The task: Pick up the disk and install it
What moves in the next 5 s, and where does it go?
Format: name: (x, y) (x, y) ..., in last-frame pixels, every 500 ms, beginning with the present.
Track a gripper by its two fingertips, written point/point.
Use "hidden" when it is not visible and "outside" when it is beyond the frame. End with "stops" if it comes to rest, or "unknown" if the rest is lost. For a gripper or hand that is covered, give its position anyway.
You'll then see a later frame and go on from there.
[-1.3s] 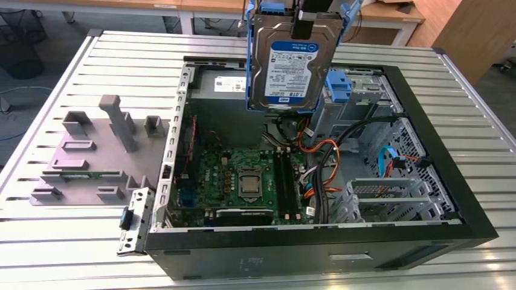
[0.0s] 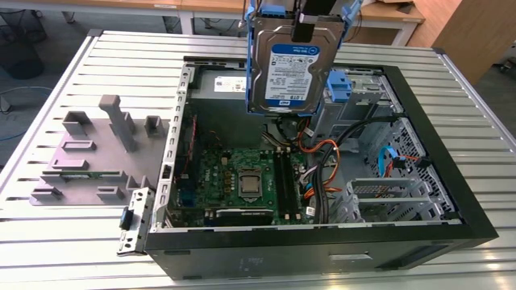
hard disk in blue caddy: (291, 65) (291, 66) (292, 67) (292, 68) (292, 69) (293, 72) (293, 75) (294, 77) (294, 79) stops
black two-finger gripper: (302, 40)/(301, 32) (302, 41)/(301, 33) (302, 42)/(301, 34) (302, 43)/(301, 35) (303, 44)/(302, 36) (304, 47)/(302, 39) (305, 50)/(303, 42) (305, 53)/(304, 45) (306, 55)/(304, 47) stops

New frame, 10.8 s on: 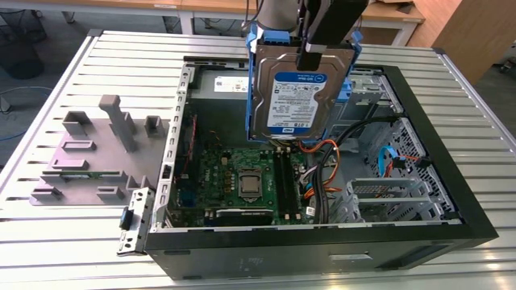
hard disk in blue caddy: (296, 93) (297, 94) (297, 95) (297, 96) (297, 97) (297, 99) (298, 101) (298, 102) (298, 104) stops
black two-finger gripper: (307, 69)/(306, 60) (308, 72)/(306, 63) (308, 72)/(306, 63) (308, 73)/(307, 64) (309, 74)/(307, 65) (309, 76)/(308, 67) (310, 78)/(308, 69) (310, 80)/(309, 71) (311, 82)/(309, 73) stops

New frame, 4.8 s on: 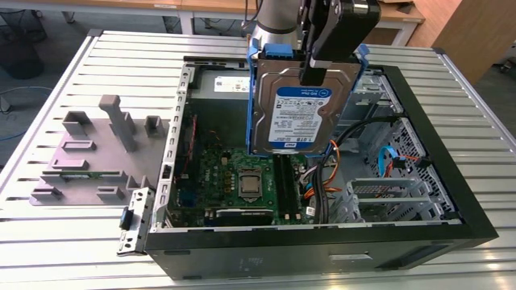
hard disk in blue caddy: (299, 106) (300, 107) (301, 107) (305, 107) (314, 108) (322, 108) (328, 108) (328, 109) (329, 110) stops
black two-finger gripper: (311, 85)/(310, 76) (312, 85)/(311, 76) (313, 85)/(311, 76) (318, 85)/(316, 77) (327, 85)/(325, 77) (337, 86)/(335, 77) (343, 87)/(341, 78) (344, 87)/(342, 79) (345, 88)/(343, 79) stops

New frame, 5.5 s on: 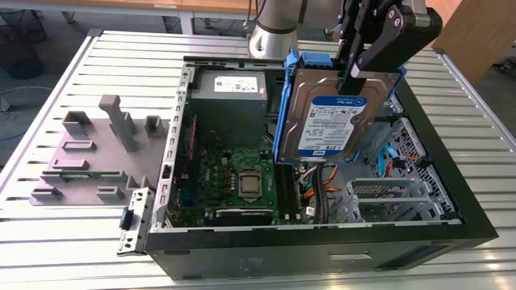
hard disk in blue caddy: (332, 116) (333, 119) (334, 122) (334, 124) (340, 125) (347, 125) (354, 125) (361, 126) (366, 126) (369, 127) (372, 128)
black two-finger gripper: (349, 94)/(347, 85) (350, 97)/(348, 88) (351, 100)/(349, 91) (352, 103)/(350, 94) (358, 103)/(356, 94) (366, 104)/(363, 95) (374, 104)/(371, 95) (382, 105)/(378, 95) (387, 105)/(384, 96) (390, 106)/(387, 97) (394, 107)/(391, 98)

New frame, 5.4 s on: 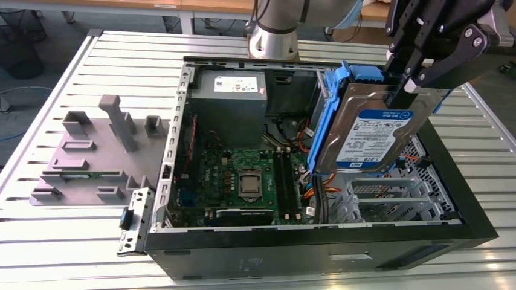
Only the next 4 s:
hard disk in blue caddy: (375, 129) (376, 129) (377, 129) (377, 130) (377, 130) (377, 130) (379, 130) (382, 131) (385, 133)
black two-finger gripper: (397, 108)/(393, 98) (399, 108)/(395, 98) (399, 108)/(396, 99) (399, 109)/(396, 99) (399, 109)/(396, 100) (399, 110)/(396, 100) (401, 110)/(398, 100) (405, 111)/(401, 101) (408, 113)/(405, 103)

